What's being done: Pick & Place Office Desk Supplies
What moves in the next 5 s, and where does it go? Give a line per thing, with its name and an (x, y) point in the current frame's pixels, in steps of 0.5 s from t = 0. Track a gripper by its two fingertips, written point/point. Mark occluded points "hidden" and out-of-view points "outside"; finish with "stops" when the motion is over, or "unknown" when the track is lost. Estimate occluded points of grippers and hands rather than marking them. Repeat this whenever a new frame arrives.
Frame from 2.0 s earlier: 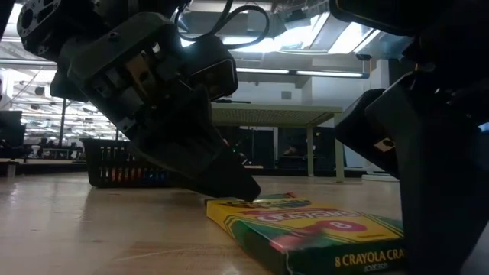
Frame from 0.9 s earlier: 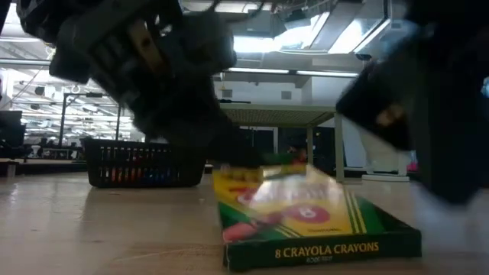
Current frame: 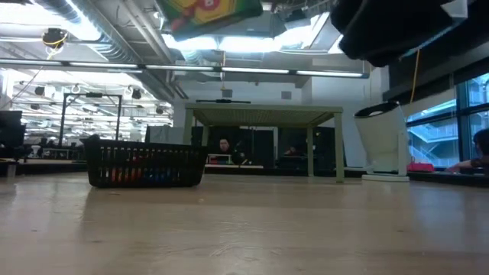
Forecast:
robot's right gripper: outside/(352, 51) (321, 29)/(300, 53) (297, 42)/(284, 62) (297, 42)/(284, 62) (290, 37)/(278, 56) (280, 44)/(272, 61) (281, 44)/(272, 61) (280, 45)/(271, 62) (279, 45)/(271, 62) (270, 50)/(266, 63) (270, 50)/(266, 63)

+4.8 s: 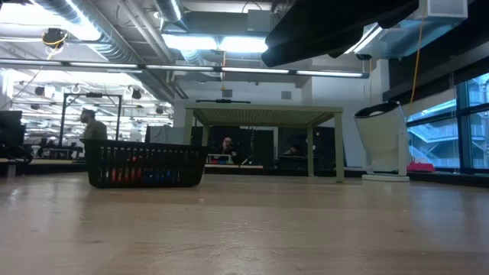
robot's left gripper: outside outside outside outside outside outside (7, 249)/outside outside (169, 4)/(169, 4) (184, 7)/(184, 6) (166, 86)/(166, 86)
robot's right gripper: (270, 50)/(266, 63) (268, 46)/(264, 61) (268, 46)/(264, 60) (291, 35)/(275, 59) (296, 33)/(278, 59) stops

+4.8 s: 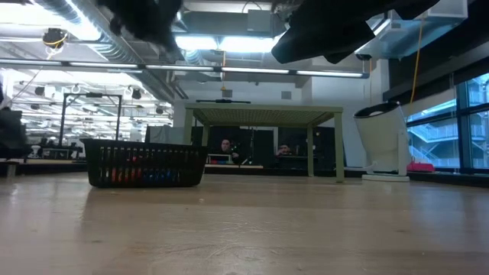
black basket with colorful markers: (145, 163) (145, 163) (145, 163) (145, 163) (145, 163) (144, 160) (142, 156) (187, 143) (255, 161) (265, 169) (265, 169)
robot's left gripper: (179, 47)/(180, 47) (149, 118)/(149, 118) (143, 127)/(147, 127) (175, 99)/(177, 94) (101, 96)/(78, 91) (93, 136)/(69, 137) (96, 167)/(88, 168) (167, 125)/(167, 125) (270, 159)/(270, 159) (280, 146)/(277, 149) (204, 78)/(196, 72)
robot's right gripper: (295, 32)/(277, 58) (295, 32)/(277, 58) (295, 32)/(277, 58) (294, 31)/(276, 57) outside outside outside outside outside outside outside/(271, 27)

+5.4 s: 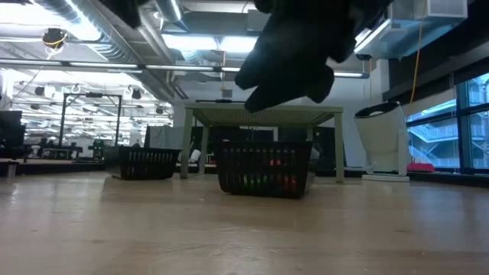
black basket with colorful markers: (265, 169) (265, 169) (275, 119) (284, 69) (293, 18) (306, 69) (309, 88) (309, 93) (309, 95) stops
robot's left gripper: (137, 30)/(126, 17) outside outside outside outside outside outside outside outside (139, 1)/outside (126, 80)/(123, 81)
robot's right gripper: (241, 84)/(249, 107) (238, 152)/(249, 156) (253, 168)/(254, 168) (270, 78)/(270, 79) outside (305, 64)/(305, 64) (306, 84)/(306, 84) (306, 96)/(306, 96) (307, 96)/(307, 96) (295, 56)/(296, 56) (286, 19)/(287, 27)

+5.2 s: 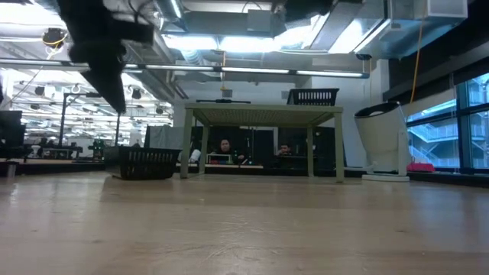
black slotted plastic basket: (142, 163) (143, 163) (144, 163) (138, 159) (136, 126) (162, 51) (204, 38) (243, 76) (256, 88) (261, 92) (261, 92)
robot's left gripper: (122, 107)/(121, 110) (142, 143)/(147, 145) (138, 157)/(141, 159) (132, 158)/(132, 158) (118, 117)/(118, 117) (127, 4)/(127, 4) (198, 0)/(198, 0) (239, 67)/(239, 67) (255, 82)/(255, 83) (251, 76)/(252, 77) (214, 65)/(214, 65)
robot's right gripper: (286, 11)/(286, 20) (286, 1)/(287, 13) outside/(287, 10) outside/(287, 11) outside/(287, 11) outside/(287, 11) outside/(287, 11) outside/(287, 11) outside/(288, 12) outside/(288, 12) (306, 21)/(308, 31)

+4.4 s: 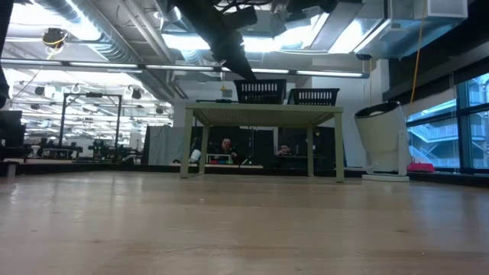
robot's left gripper: (252, 79)/(253, 80) (218, 56)/(219, 57) (225, 83)/(226, 83) (232, 86)/(233, 86) (241, 92)/(241, 92) (233, 93)/(233, 93) (164, 59)/(162, 53) outside outside outside outside
robot's right gripper: outside/(288, 12) (301, 17)/(303, 27) (309, 23)/(311, 33) stops

